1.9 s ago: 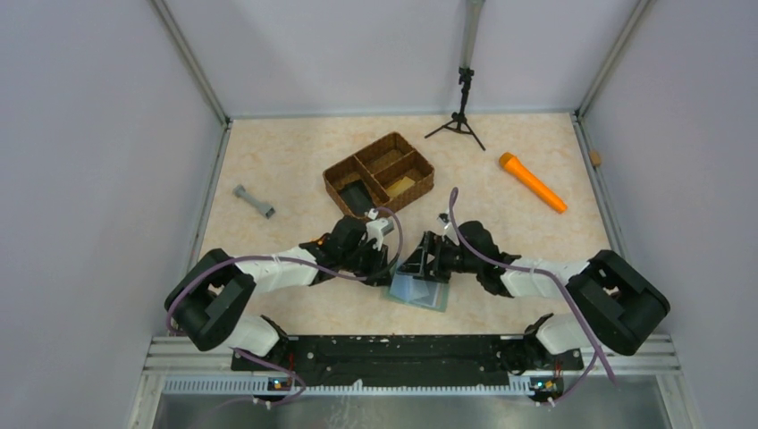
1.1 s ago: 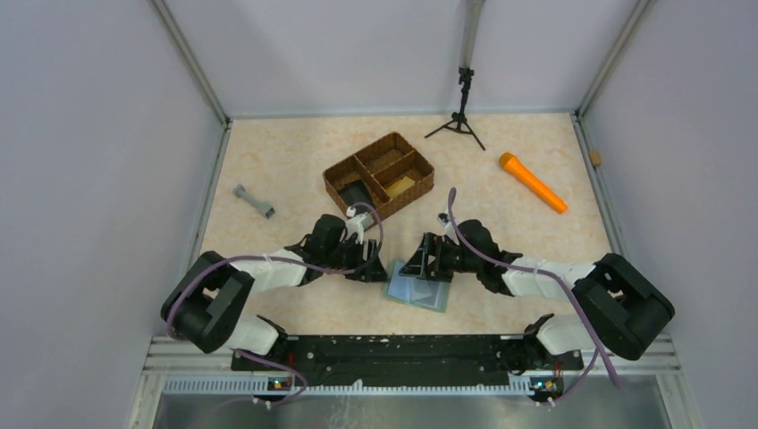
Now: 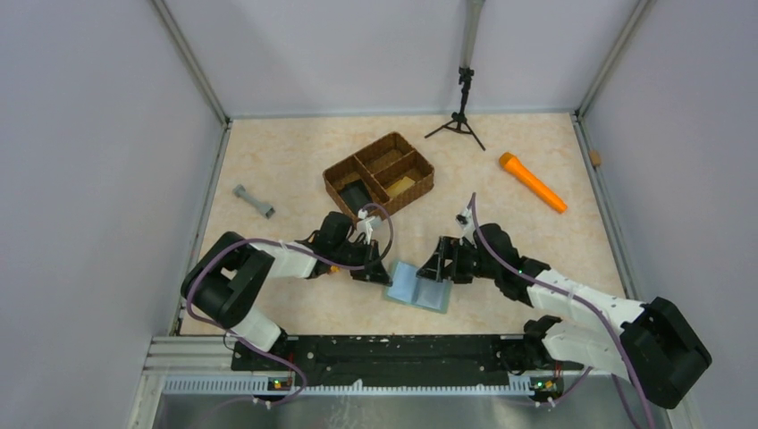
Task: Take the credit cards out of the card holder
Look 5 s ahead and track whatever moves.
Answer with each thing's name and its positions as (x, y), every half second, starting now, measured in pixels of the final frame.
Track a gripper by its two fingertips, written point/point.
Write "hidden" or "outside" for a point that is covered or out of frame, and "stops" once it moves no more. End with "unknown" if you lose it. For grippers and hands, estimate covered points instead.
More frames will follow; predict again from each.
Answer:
robot's left gripper: (392, 282)/(392, 282) (392, 283)/(392, 283) (391, 283)/(392, 283) (391, 283)/(391, 283) (391, 283)/(391, 283) (391, 283)/(391, 283) (391, 284)/(391, 284) (387, 283)/(405, 292) (382, 281)/(407, 295) (366, 277)/(394, 291) (388, 275)/(419, 294)
robot's right gripper: (418, 273)/(436, 274) (415, 277)/(434, 278) (402, 282)/(419, 282) (409, 273)/(424, 272) (425, 277)/(439, 276) (419, 277)/(428, 277) (404, 285)/(412, 285) (404, 285)/(410, 286) (402, 282)/(406, 283) (405, 279)/(410, 280) (431, 279)/(444, 279)

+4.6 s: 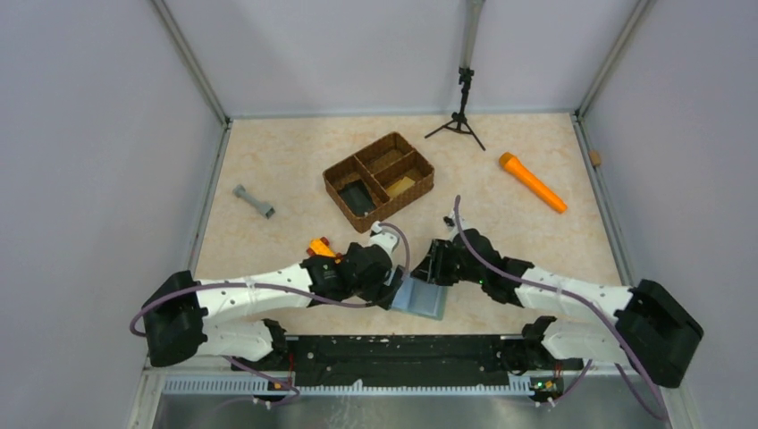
light blue card holder: (413, 295) (413, 295) (412, 295) (412, 296) (412, 296) (413, 297) (413, 294) (417, 277) (422, 266) stops
robot's left gripper: (363, 279)/(392, 294) (401, 281)/(430, 301) (402, 286)/(429, 301) (411, 291)/(418, 295) (412, 292)/(417, 293) (415, 293)/(418, 294) (413, 297)/(419, 299) (402, 282)/(424, 292) (406, 269)/(432, 280) (409, 262)/(437, 270) (414, 265)/(428, 269)
robot's right gripper: (411, 274)/(418, 274) (439, 289)/(453, 290) (440, 304)/(446, 305) (437, 304)/(441, 305) (438, 304)/(438, 304) (433, 304)/(436, 306) (429, 300)/(430, 300) (430, 274)/(431, 274) (440, 276)/(443, 275) stops

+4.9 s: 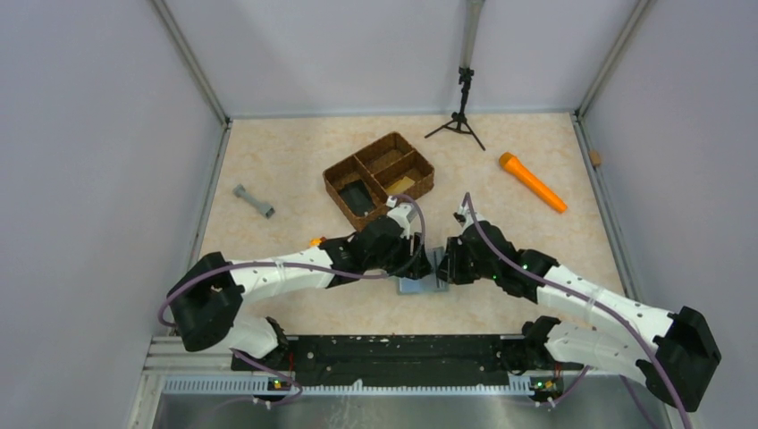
light blue card holder: (423, 270) (424, 265) (421, 266) (421, 267) (422, 268) (421, 268) (420, 268) (420, 265) (415, 264) (410, 261) (408, 255)
black credit card: hidden (432, 264) (429, 266) (429, 267) (429, 268) (429, 268) (429, 268) (430, 264) (426, 263) (420, 261) (418, 256)
robot's left gripper: (415, 265)/(431, 269) (388, 269)/(411, 273) (411, 257)/(438, 262) (407, 259)/(424, 262) (402, 254)/(429, 258) (411, 248)/(437, 251) (401, 255)/(428, 258) (380, 267)/(406, 270) (380, 270)/(402, 271) (371, 265)/(393, 264) (393, 264)/(398, 262)
robot's right gripper: (435, 274)/(437, 273) (439, 268)/(441, 268) (433, 270)/(435, 270) (434, 271)/(436, 270) (434, 271)/(435, 271) (433, 271)/(434, 271) (433, 271)/(435, 271) (435, 270)/(436, 270) (432, 268)/(434, 268) (425, 264)/(426, 264) (424, 261)/(424, 261)

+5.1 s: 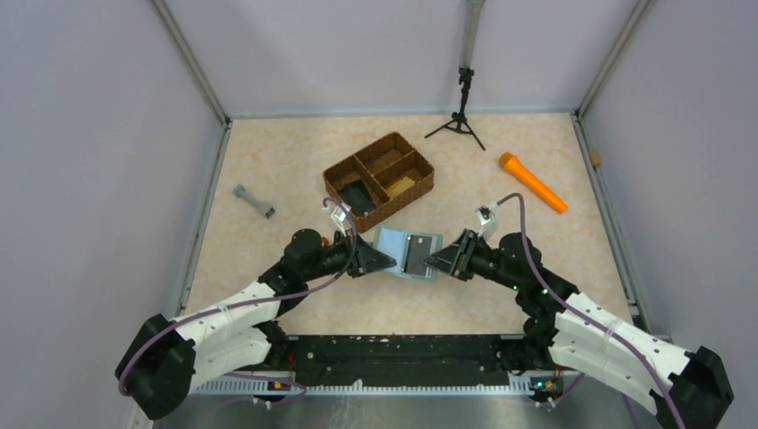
robot's left gripper: (395, 261)/(395, 261) (395, 258)/(395, 258) (391, 261)/(391, 261) (376, 260)/(390, 257) (378, 259)/(387, 259) (404, 258)/(409, 258) (405, 255)/(410, 256) (407, 257)/(408, 257) (404, 252)/(404, 252) (403, 254)/(403, 254) (407, 259)/(410, 258)

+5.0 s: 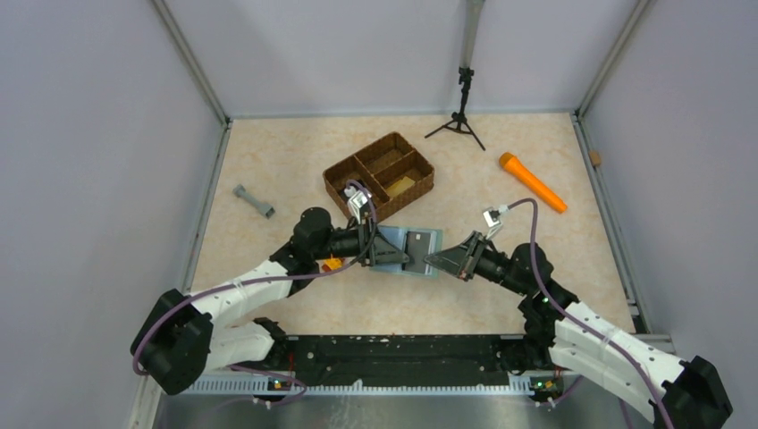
light blue card holder: (407, 251) (409, 238) (411, 246) (413, 249) (409, 253) (413, 251) (417, 253) (433, 245) (459, 231) (470, 223) (472, 221)
black credit card: (416, 251) (419, 241) (422, 249) (422, 251) (420, 253) (422, 252) (412, 252) (395, 243) (376, 208) (362, 188) (359, 197)
robot's left gripper: (407, 258)/(409, 258) (408, 247)/(408, 247) (407, 252)/(407, 252) (407, 256)/(407, 257) (410, 260)/(410, 260) (410, 257)/(410, 257) (403, 256)/(403, 256) (387, 250)/(387, 250) (371, 213)/(371, 213) (362, 180)/(362, 180) (357, 183)/(357, 183)
robot's right gripper: (425, 257)/(425, 257) (428, 248)/(428, 248) (428, 250)/(428, 250) (428, 253)/(428, 253) (426, 253)/(426, 253) (428, 254)/(428, 253) (430, 255)/(431, 255) (441, 250)/(442, 250) (466, 234)/(467, 235) (476, 227)/(477, 227) (478, 225)/(479, 225)

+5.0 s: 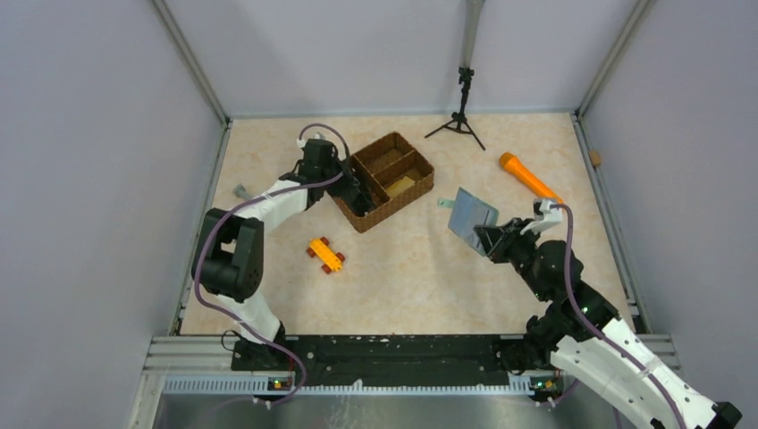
light blue card holder: (473, 220) (447, 229) (429, 238) (412, 247) (404, 251) (407, 255) stops
robot's left gripper: (357, 183)/(357, 183) (334, 191)/(359, 177) (347, 216)/(368, 209) (369, 234)/(378, 229) (389, 241)/(390, 241) (398, 243)/(398, 243) stops
robot's right gripper: (477, 225)/(479, 225) (458, 230)/(459, 230) (427, 234)/(428, 234) (418, 249)/(419, 249) (418, 250)/(419, 250) (418, 251)/(421, 250) (420, 254)/(427, 254) stops

